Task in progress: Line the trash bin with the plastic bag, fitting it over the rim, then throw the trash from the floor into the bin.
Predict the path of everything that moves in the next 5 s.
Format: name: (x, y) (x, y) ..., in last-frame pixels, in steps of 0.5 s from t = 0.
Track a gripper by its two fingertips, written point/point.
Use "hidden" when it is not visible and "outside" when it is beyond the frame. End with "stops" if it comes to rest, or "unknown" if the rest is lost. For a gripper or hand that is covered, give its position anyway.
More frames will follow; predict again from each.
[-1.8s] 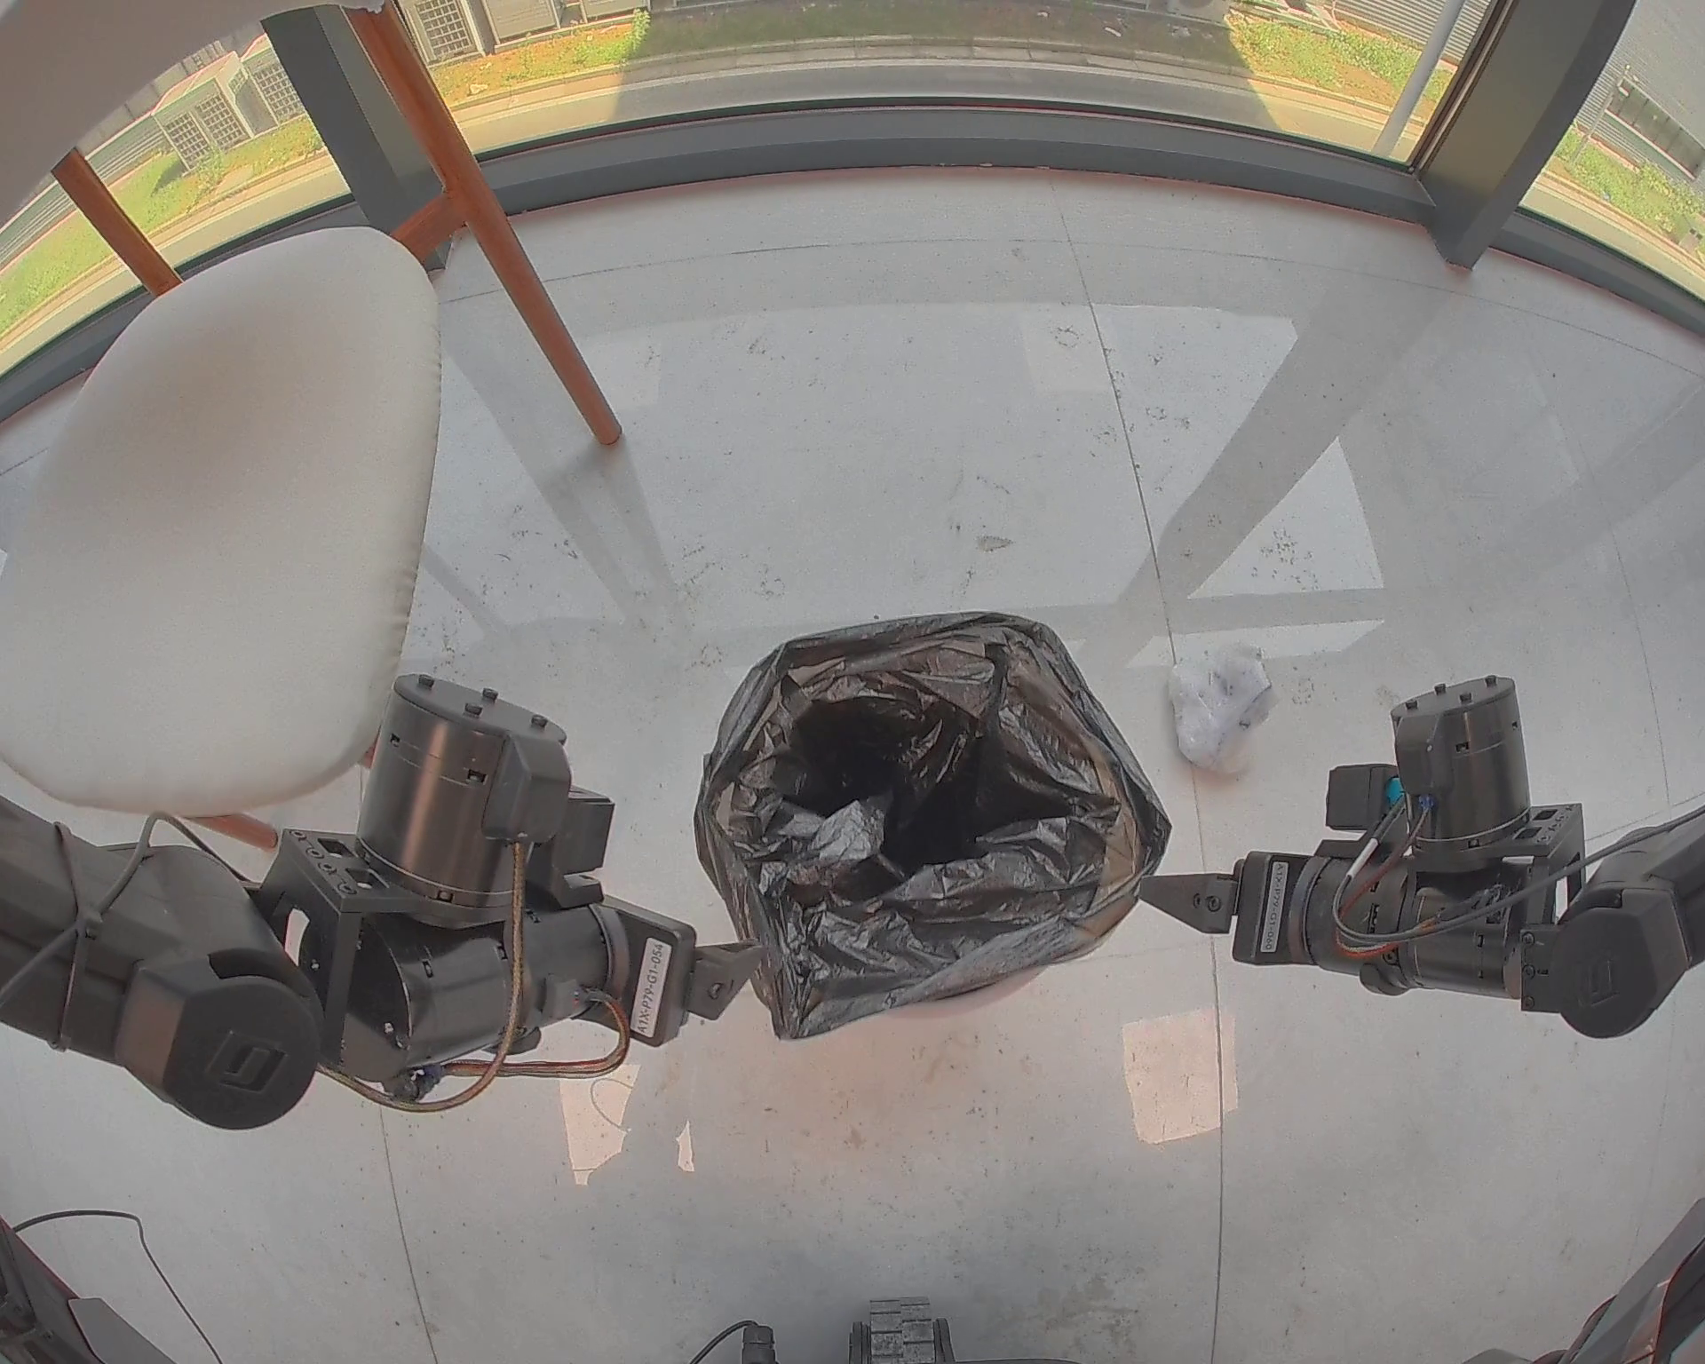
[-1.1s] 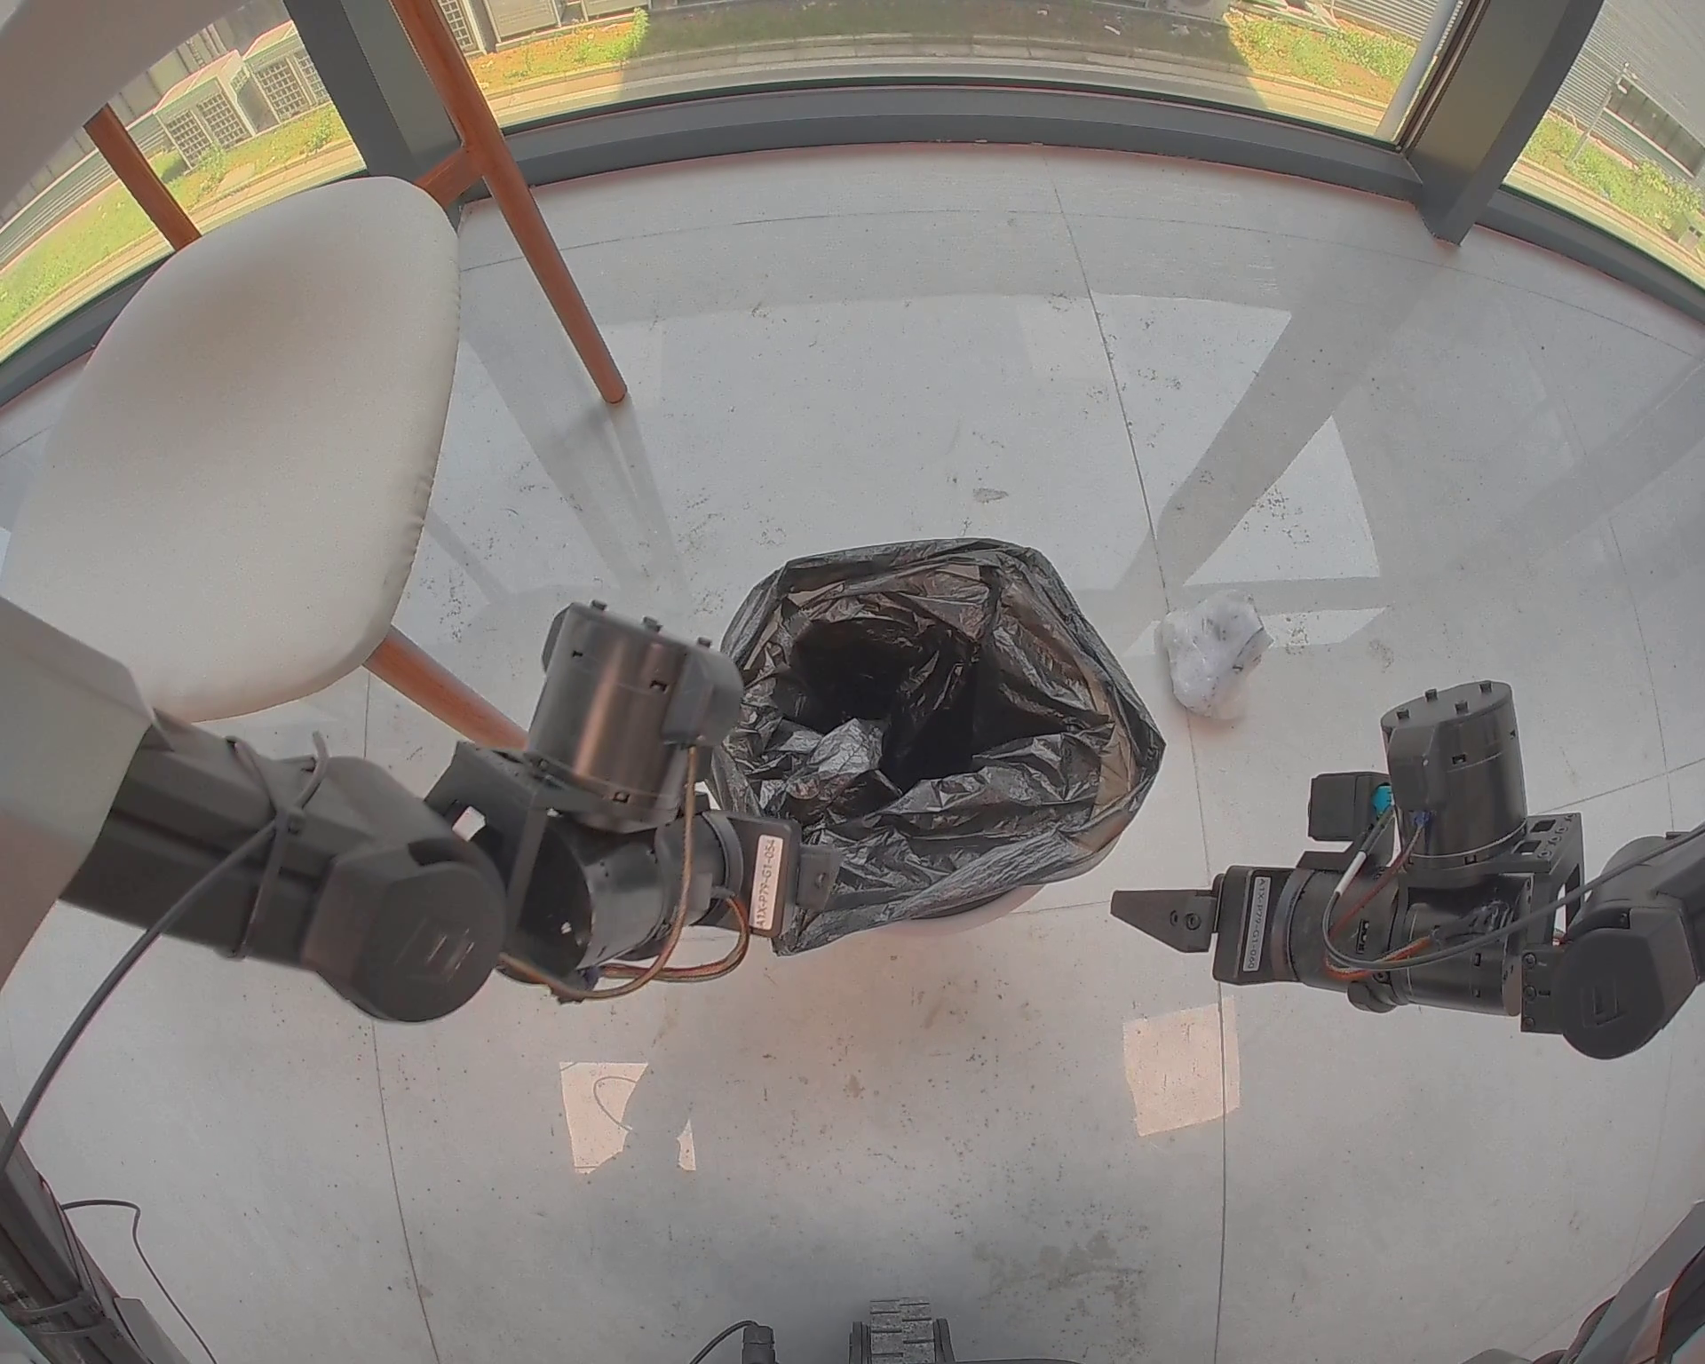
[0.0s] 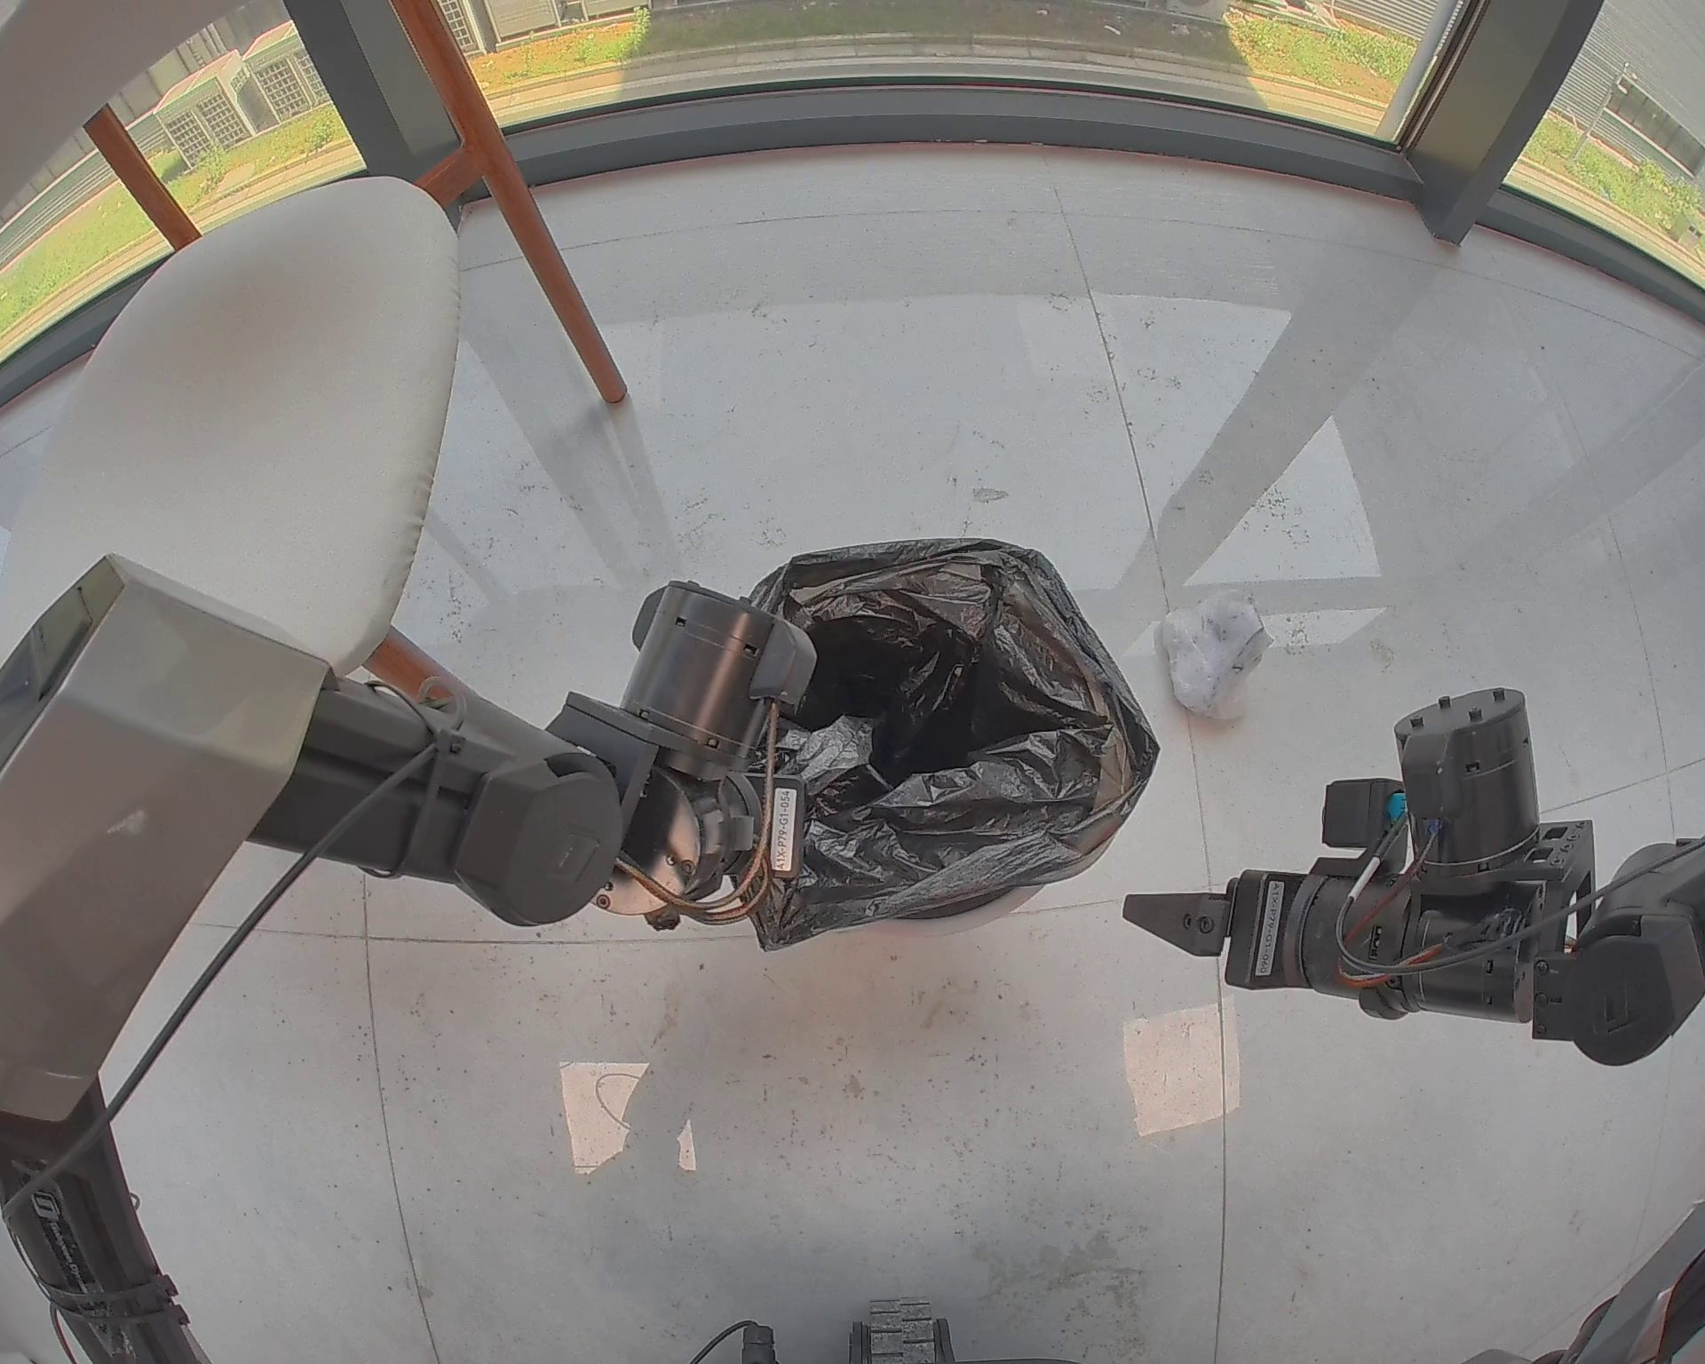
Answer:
round trash bin: (919, 751) (919, 751) (919, 751) (919, 751) (919, 751) (919, 751) (918, 752) (916, 753) (914, 754) (916, 749) (915, 714)
robot's left gripper: (717, 812)/(724, 812) (673, 842)/(681, 843) (697, 795)/(704, 795) (619, 795)/(777, 805) (670, 831)/(835, 900) (767, 842)/(885, 982) (836, 811)/(926, 959) (881, 871)/(895, 897) (885, 965)/(888, 971) (911, 976)/(914, 983) (932, 947)/(935, 954)
robot's right gripper: (1131, 916)/(1253, 922) (1137, 928)/(1258, 932) (1141, 936)/(1263, 938) (1144, 940)/(1265, 943) (1147, 940)/(1265, 942) (1154, 948)/(1269, 949) stops

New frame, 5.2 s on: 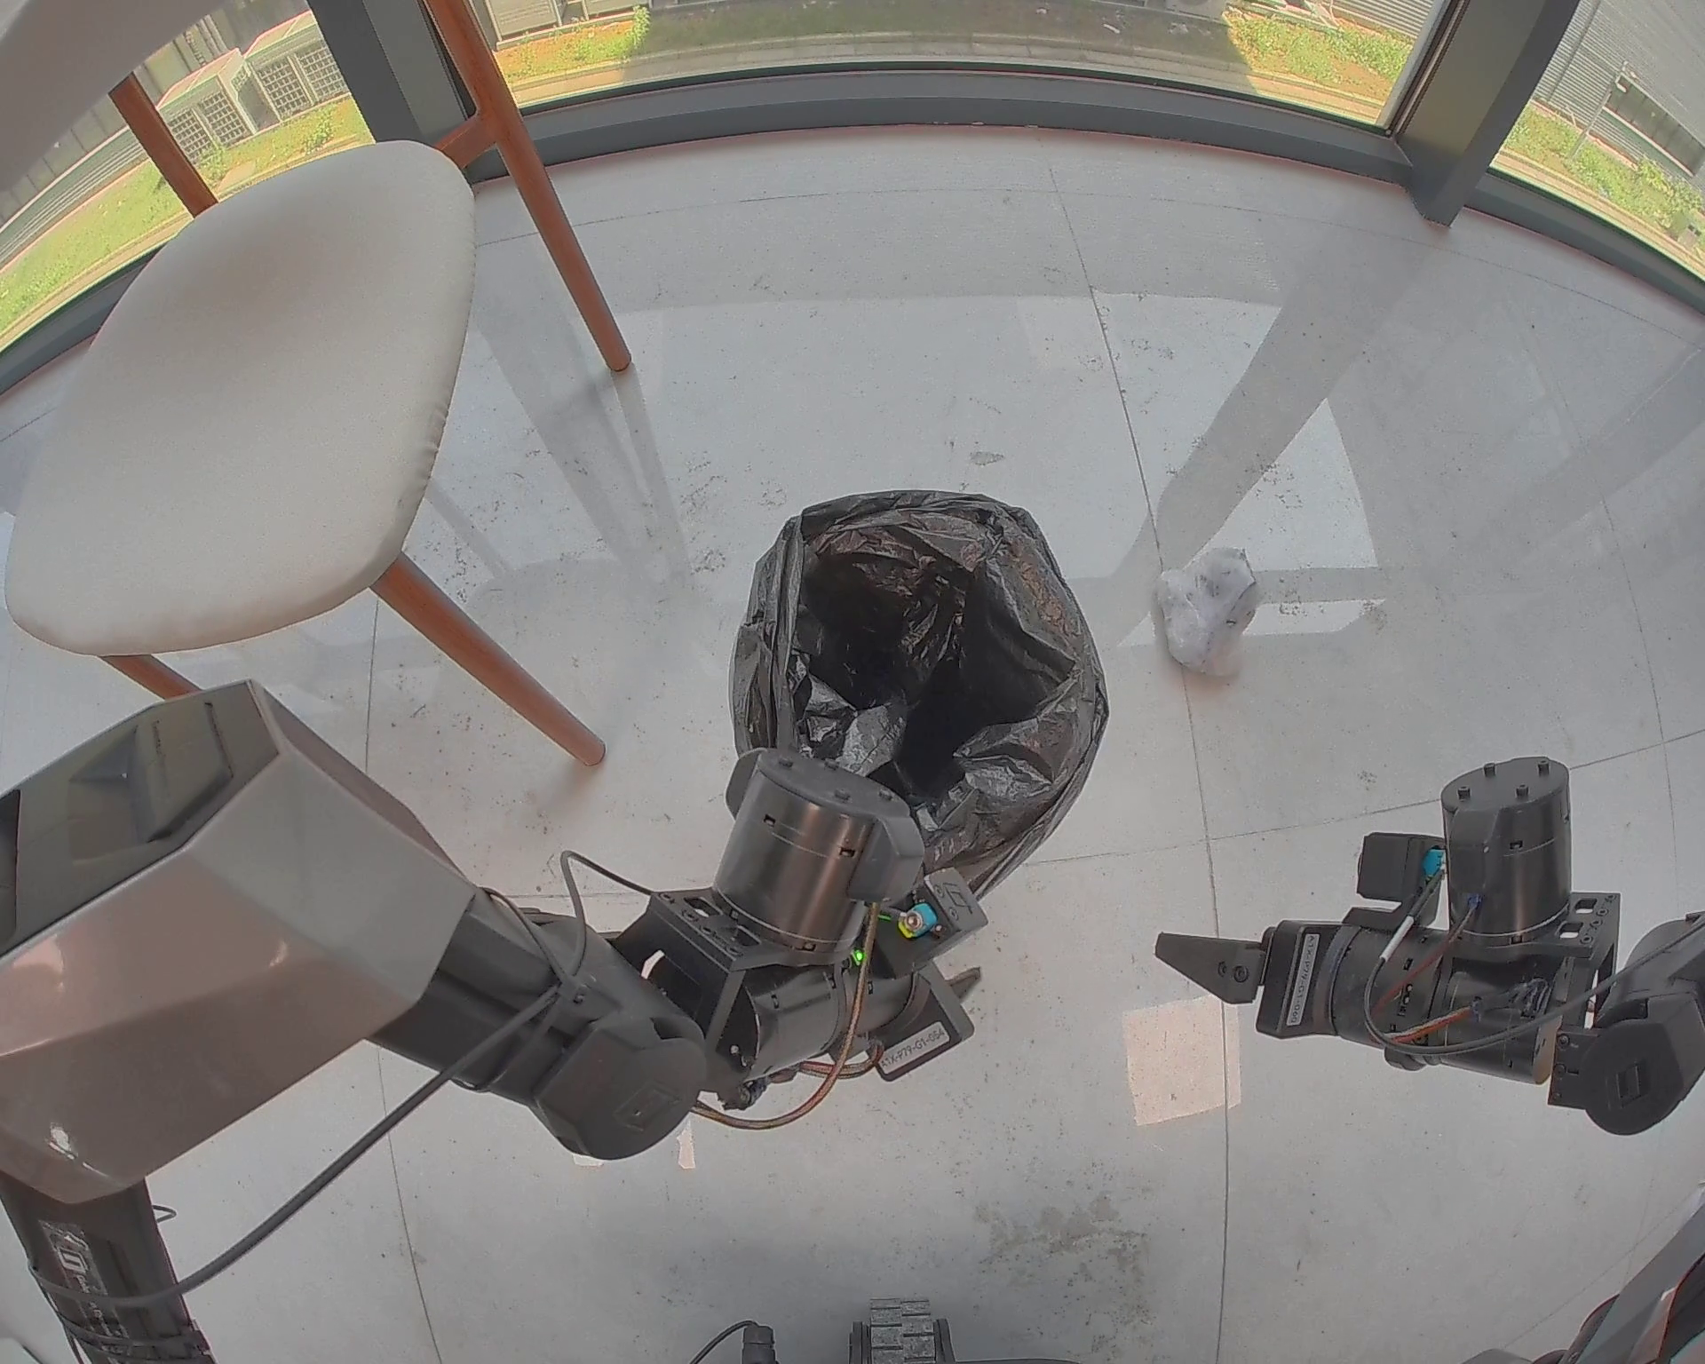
black plastic bag: (911, 711) (911, 703) (911, 703) (911, 703) (911, 703) (918, 720) (898, 727) (881, 721) (866, 713) (857, 705) (851, 700)
round trash bin: (914, 693) (914, 693) (914, 693) (914, 693) (914, 693) (920, 708) (903, 716) (887, 712) (874, 707) (865, 704) (859, 702)
robot's left gripper: (923, 905)/(962, 965) (837, 787)/(945, 914) (633, 665)/(778, 774) (645, 644)/(792, 709) (684, 625)/(824, 674) (747, 666)/(761, 671) (719, 661)/(734, 666) (706, 648)/(722, 652) (639, 614)/(782, 649) (677, 614)/(683, 616) (625, 590)/(631, 592)

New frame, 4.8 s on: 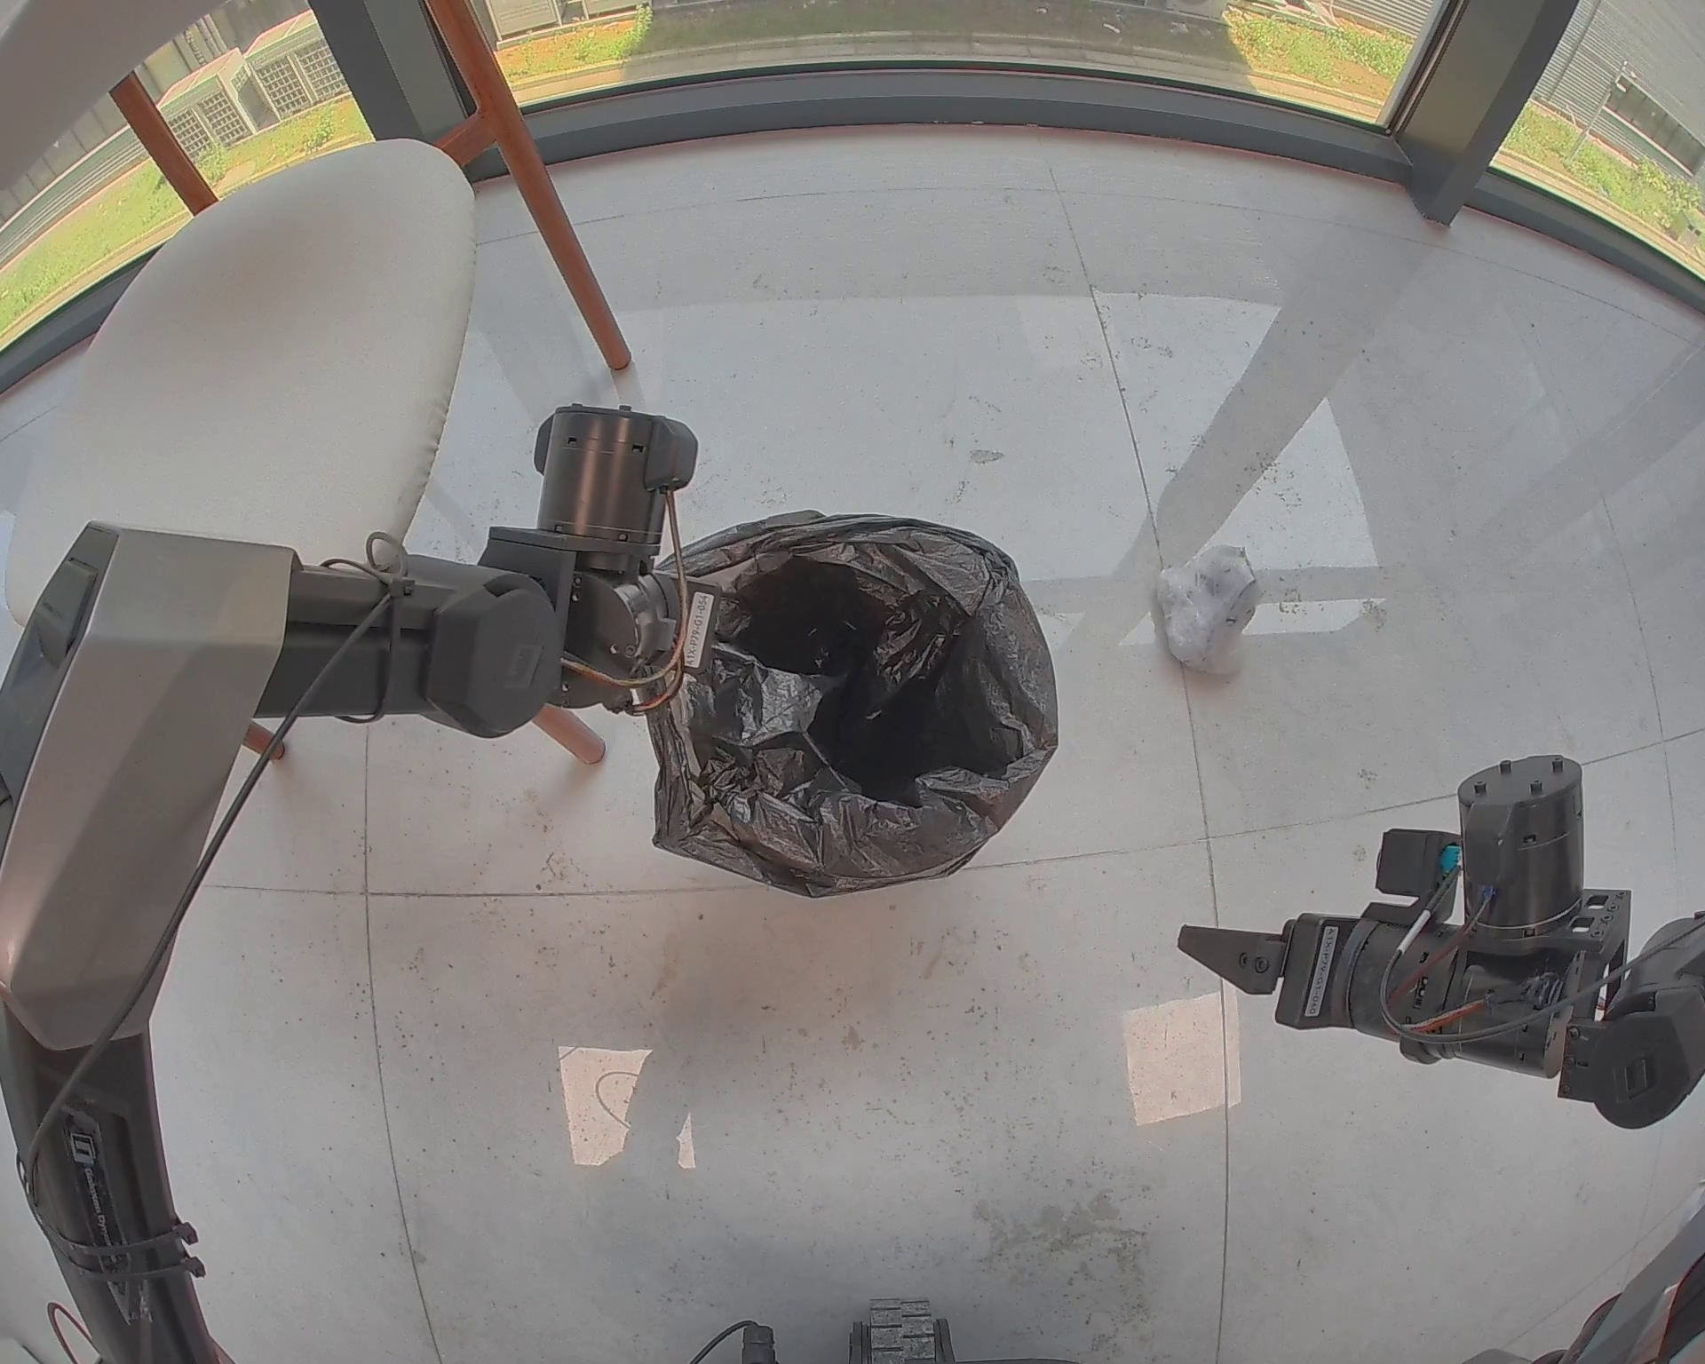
black plastic bag: (852, 701) (850, 698) (850, 698) (850, 713) (851, 766) (854, 875) (855, 919) (855, 918) (855, 912) (855, 904) (854, 896)
round trash bin: (861, 703) (858, 701) (858, 701) (856, 717) (856, 771) (859, 879) (861, 922) (861, 921) (861, 915) (861, 907) (861, 897)
crumpled white trash: (1207, 610) (1207, 610) (1207, 610) (1209, 620) (1213, 656) (1222, 732) (1226, 762) (1226, 761) (1229, 749) (1225, 717) (1142, 718)
robot's left gripper: (631, 600)/(637, 601) (620, 594)/(639, 597) (523, 542)/(674, 554) (346, 526)/(508, 543) (392, 515)/(568, 521) (411, 420)/(596, 400) (339, 388)/(535, 355) (228, 379)/(414, 317) (197, 379)/(381, 309) (169, 364)/(349, 283) (129, 307)/(301, 199)
robot's right gripper: (1186, 946)/(1299, 951) (1187, 946)/(1300, 952) (1209, 944)/(1319, 953) (1304, 840)/(1402, 870) (1321, 781)/(1418, 806) (1325, 803)/(1416, 819) (1268, 792)/(1358, 801) (1221, 743)/(1306, 751) (1243, 758)/(1260, 759) (1260, 680)/(1267, 681) (1151, 608)/(1158, 610)

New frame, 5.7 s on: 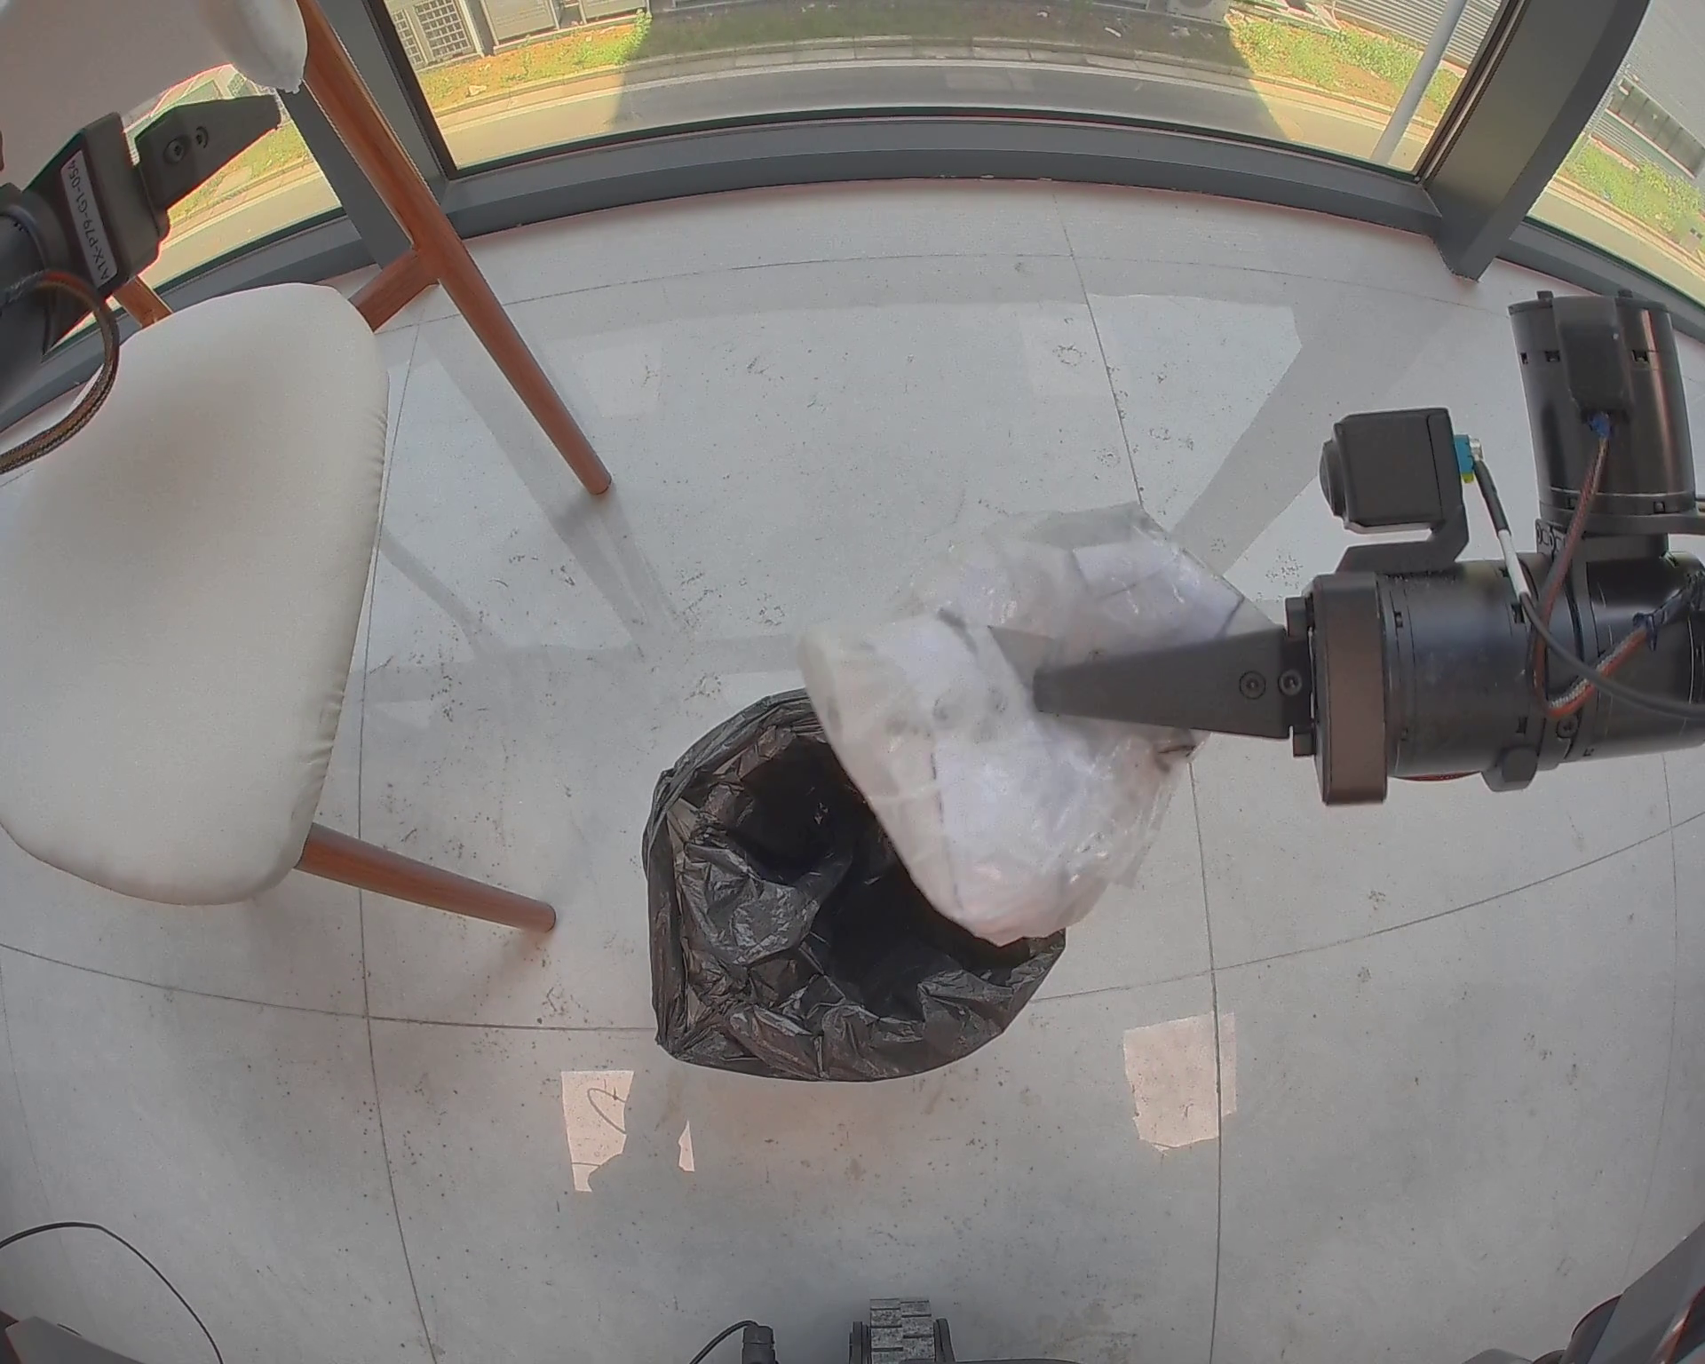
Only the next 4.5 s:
crumpled white trash: (1026, 719) (916, 861) stops
robot's left gripper: (92, 250)/(258, 125) (69, 255)/(230, 126) outside/(51, 335) outside outside outside (75, 1176)/(188, 1242) (69, 1143)/(187, 1198) (87, 1155)/(208, 1214) (87, 1155)/(208, 1214)
robot's right gripper: (1044, 707)/(1059, 701) (1077, 534)/(1160, 550) (1531, 408)/(1577, 478) outside (1643, 1086)/outside (1604, 1142)/(1696, 1082) (1604, 1144)/(1696, 1081) (1612, 1136)/(1702, 1079) (1616, 1132)/(1703, 1078) (1606, 1142)/(1696, 1080)

